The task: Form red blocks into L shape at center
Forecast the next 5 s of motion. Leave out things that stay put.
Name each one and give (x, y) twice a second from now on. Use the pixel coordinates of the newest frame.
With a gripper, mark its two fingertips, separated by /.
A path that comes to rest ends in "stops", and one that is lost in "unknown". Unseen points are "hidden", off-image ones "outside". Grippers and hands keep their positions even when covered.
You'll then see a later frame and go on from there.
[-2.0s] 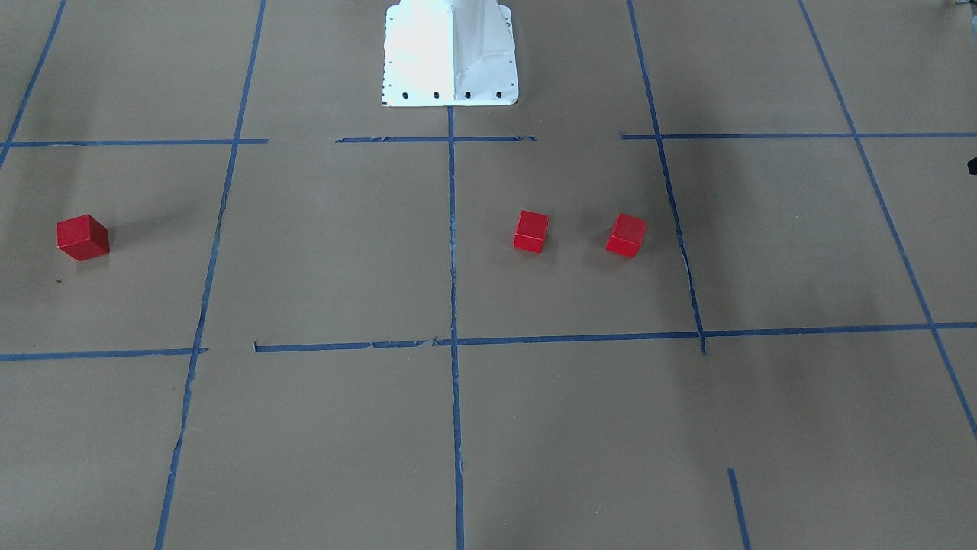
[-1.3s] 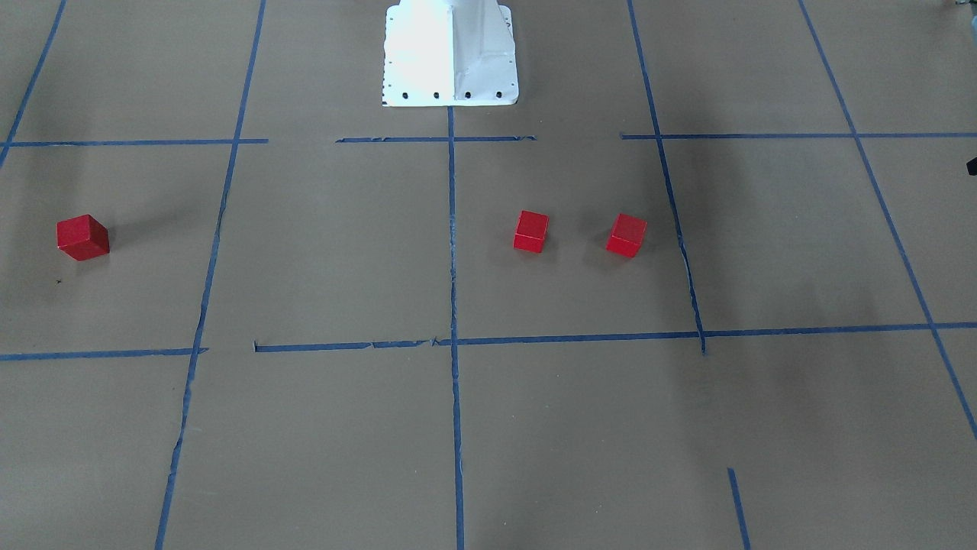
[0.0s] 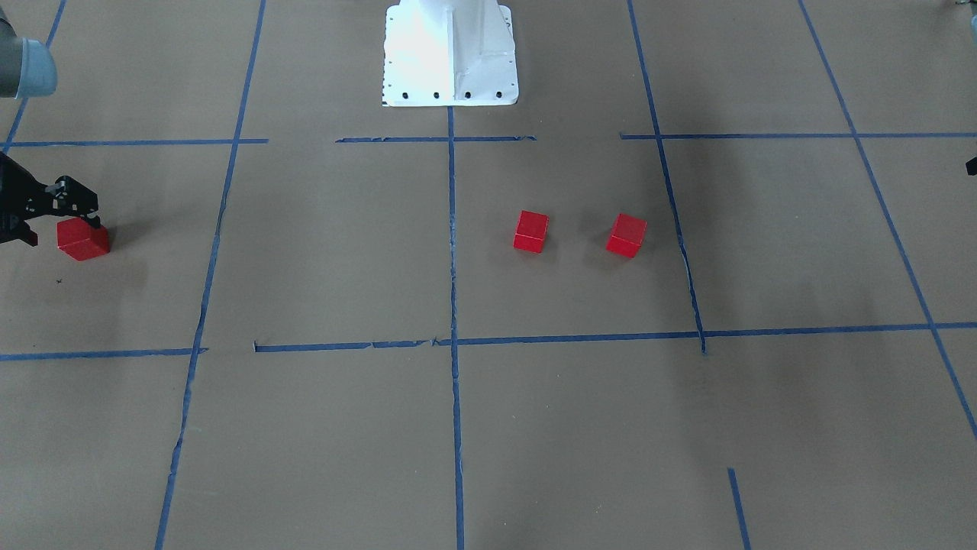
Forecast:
red cube: (82, 237) (84, 238) (137, 242) (216, 247) (295, 252) (409, 240) (458, 228) stops
robot's right gripper: (95, 225)/(37, 241) (107, 230)/(51, 244) (104, 239)/(71, 248) (149, 241)/(115, 250) (308, 251)/(275, 255) (427, 250)/(396, 249) (474, 234)/(444, 232) (469, 234)/(440, 233) (468, 233)/(436, 233) (473, 230)/(437, 229) (482, 227)/(429, 227)

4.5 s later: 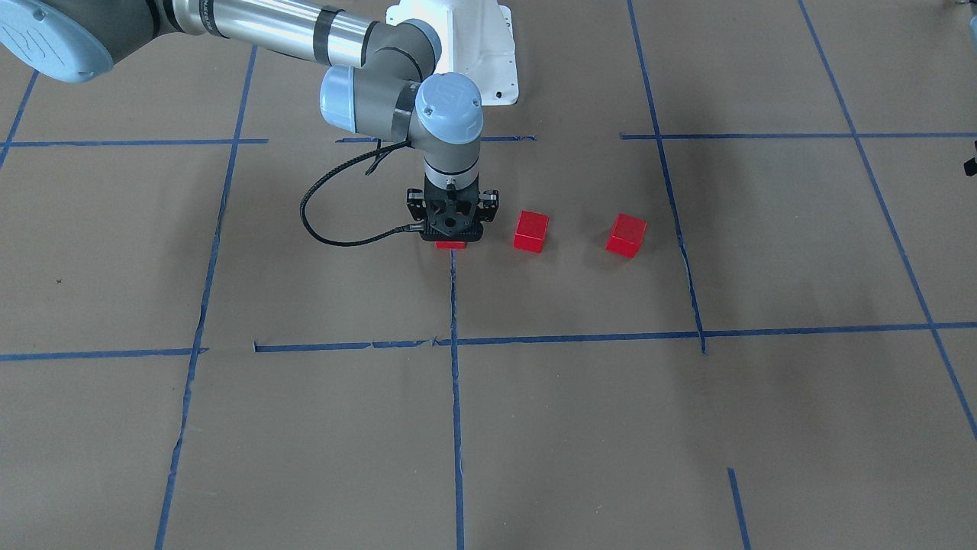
robot's left gripper: outside/(970, 170) outside/(970, 170) outside/(971, 172) outside/(975, 187) outside/(975, 196) (965, 229)/(899, 202) (776, 231)/(719, 199) (615, 222)/(564, 199) (563, 222)/(513, 206) (558, 231)/(508, 220) (551, 247)/(505, 238)
robot's right gripper: (473, 230)/(437, 229) (482, 227)/(429, 227) (445, 237)/(384, 242) (261, 296)/(190, 311) (17, 287)/outside outside outside stops

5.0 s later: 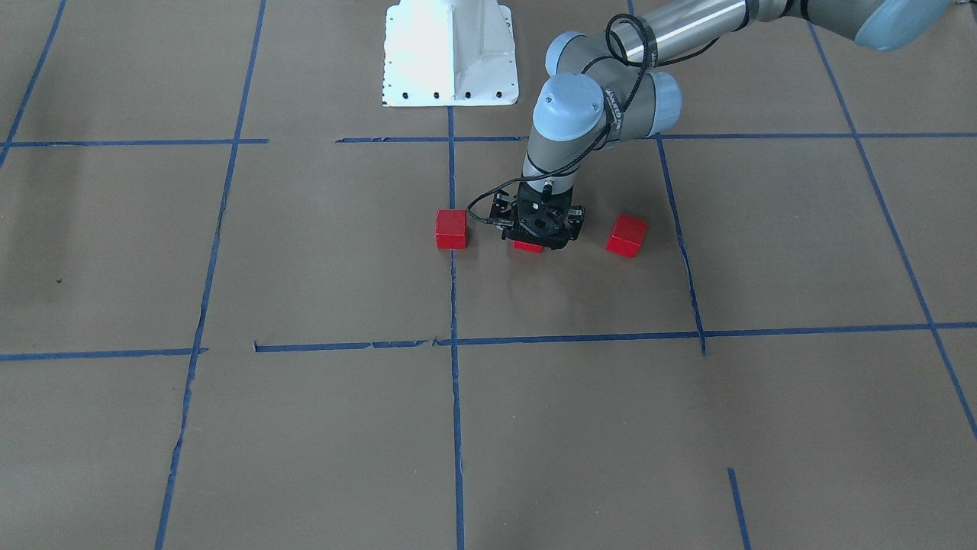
red cube: (531, 231) (518, 239) (505, 248) (485, 253) (463, 257) (447, 259) (447, 256) (448, 255) (448, 255) (449, 255) hidden
robot's left gripper: (551, 247)/(505, 238) (541, 250)/(512, 244) (528, 260)/(497, 257) (495, 276)/(463, 276) (470, 279)/(439, 279) (464, 274)/(433, 273) stops

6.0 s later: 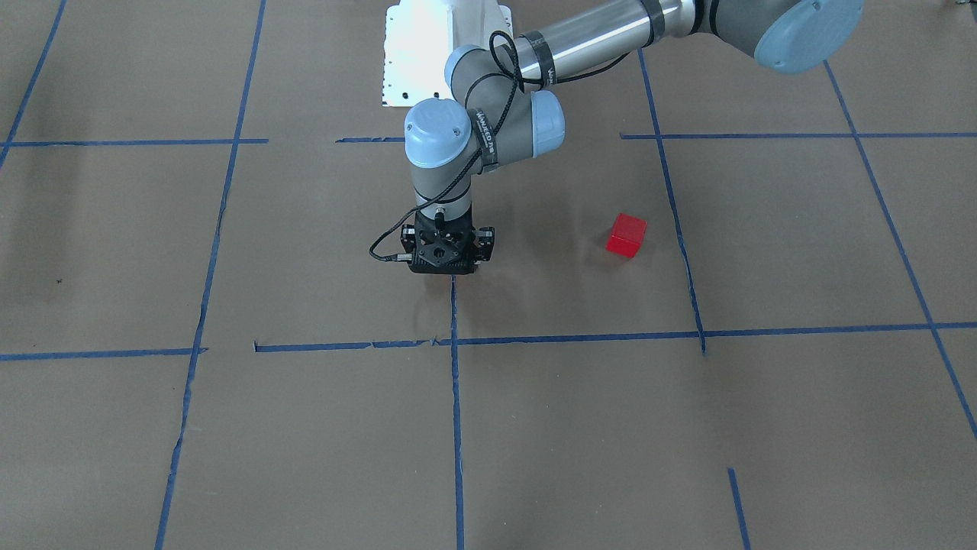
red cube: (626, 235) (626, 235) (626, 235) (626, 235) (626, 235) (626, 235) (624, 235) (620, 235) (592, 234) (568, 231) (545, 228)
robot's left gripper: (470, 271)/(431, 270) (472, 271)/(419, 267) (523, 261)/(466, 253) (628, 252)/(573, 237) (664, 249)/(612, 234) (653, 244)/(602, 232) (643, 240)/(594, 228) (634, 243)/(594, 234) (607, 242)/(578, 238) (572, 236)/(546, 247) (545, 224)/(532, 247)

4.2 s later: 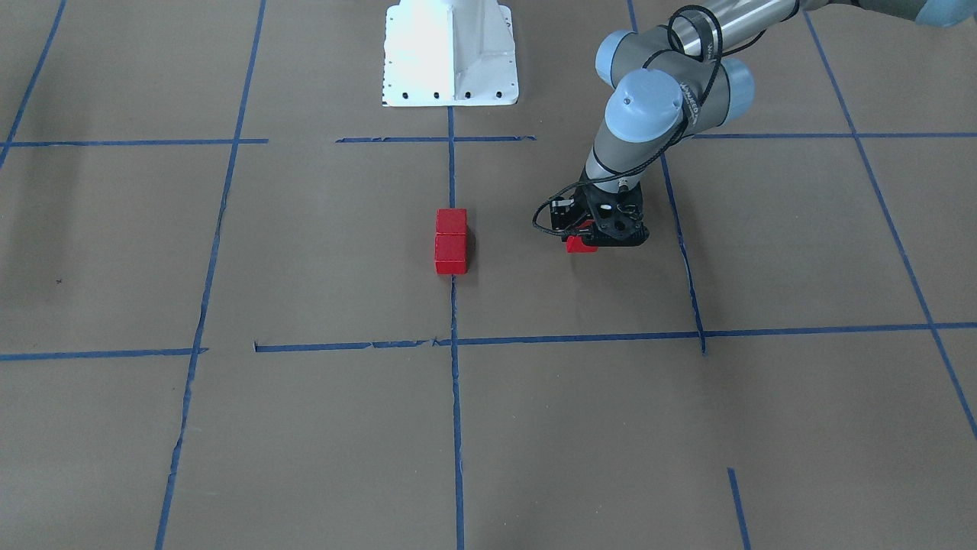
red cube: (583, 234) (560, 230) (538, 231) (515, 240) (498, 247) (492, 250) (485, 253) stops
robot's left gripper: (595, 239)/(565, 239) (561, 232)/(538, 248) (540, 222)/(532, 248) (516, 234)/(519, 262) (489, 239)/(493, 266) (479, 241)/(482, 268) (480, 247)/(482, 274) (479, 247)/(481, 274) stops

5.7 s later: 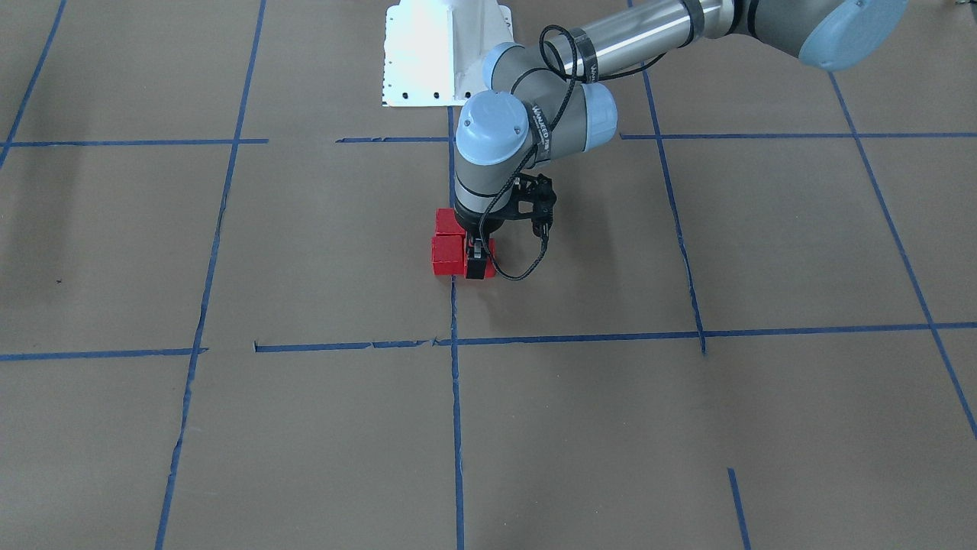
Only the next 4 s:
robot's left gripper: (475, 229)/(473, 275) (520, 181)/(505, 226) (624, 175)/(586, 206) (770, 206)/(714, 216) (963, 225)/(895, 216) outside outside outside outside

